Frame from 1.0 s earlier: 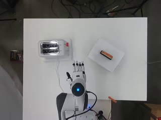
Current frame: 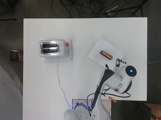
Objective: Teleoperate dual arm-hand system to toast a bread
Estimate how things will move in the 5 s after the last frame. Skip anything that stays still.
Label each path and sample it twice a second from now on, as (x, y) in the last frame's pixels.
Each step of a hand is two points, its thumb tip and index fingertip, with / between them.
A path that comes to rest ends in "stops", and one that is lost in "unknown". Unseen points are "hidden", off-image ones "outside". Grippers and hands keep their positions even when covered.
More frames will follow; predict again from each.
slice of bread: (107, 55) (107, 55) (107, 55) hidden hidden (89, 46) (63, 44) hidden hidden hidden hidden
white two-slot toaster: (53, 49) (53, 49) (53, 49) (53, 49) (53, 49) (53, 49) (53, 49) (53, 48) (51, 48) stops
five-fingered robot hand: (106, 64)/(117, 59) (108, 62)/(116, 55) (108, 60)/(114, 52) (104, 58)/(108, 51) (103, 55)/(106, 50) (89, 50)/(91, 42) (61, 48)/(60, 39) (52, 46)/(52, 39) (46, 46)/(45, 40) (46, 47)/(43, 41) (46, 47)/(44, 39)

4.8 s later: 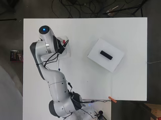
five-fingered robot hand: (46, 47)/(44, 40) (46, 47)/(44, 39) (46, 47)/(44, 39) (46, 47)/(43, 38) (49, 47)/(47, 38) (64, 47)/(64, 38) (68, 48)/(66, 40) (68, 49)/(65, 41) (69, 50)/(65, 41) (70, 51)/(66, 42) (74, 51)/(72, 42)

